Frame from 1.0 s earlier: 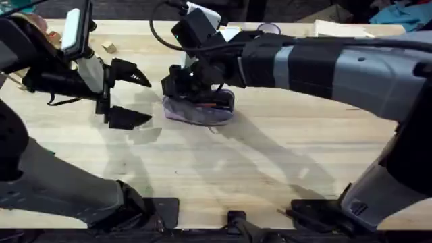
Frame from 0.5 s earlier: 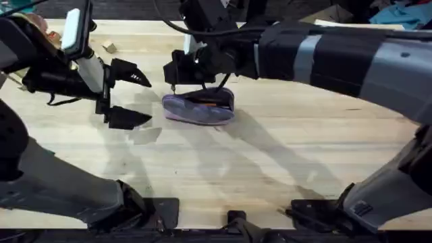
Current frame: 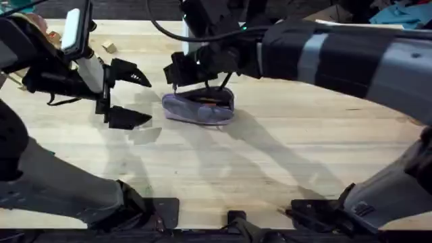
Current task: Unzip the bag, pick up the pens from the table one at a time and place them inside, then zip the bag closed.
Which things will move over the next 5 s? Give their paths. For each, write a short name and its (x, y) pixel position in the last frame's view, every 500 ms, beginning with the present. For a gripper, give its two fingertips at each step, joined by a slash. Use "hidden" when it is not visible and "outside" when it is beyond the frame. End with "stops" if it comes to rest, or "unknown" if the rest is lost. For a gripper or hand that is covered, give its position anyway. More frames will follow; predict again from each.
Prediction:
robot's left gripper: (151, 85)/(153, 113) (152, 82)/(154, 111) (162, 81)/(163, 110) (178, 86)/(177, 110) (181, 97)/(181, 97) stops
robot's right gripper: (173, 77)/(173, 77) (179, 77)/(179, 77) (179, 77)/(179, 77) (178, 75)/(178, 75) (180, 78)/(180, 78) (195, 82)/(195, 82) (213, 82)/(214, 82) (229, 82)/(229, 82) (239, 82)/(239, 82) (244, 79)/(244, 78) (253, 88)/(253, 88)

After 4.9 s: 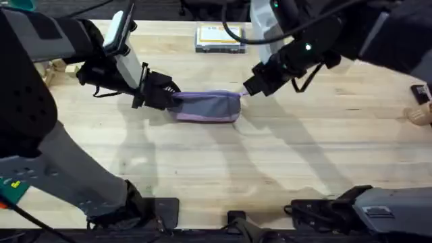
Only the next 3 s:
purple mesh pencil case: (204, 106) (198, 107) (193, 107) (197, 109) stops
robot's left gripper: (183, 98)/(183, 98) (176, 96)/(176, 96) (170, 96)/(170, 96) (178, 90)/(178, 102) (179, 81)/(179, 108) (169, 68)/(172, 100) (146, 56)/(165, 90)
robot's right gripper: (251, 86)/(251, 86) (252, 99)/(252, 99) (266, 110)/(292, 92) (276, 108)/(306, 86) (276, 108)/(306, 86) (276, 108)/(306, 86) (292, 95)/(330, 80)

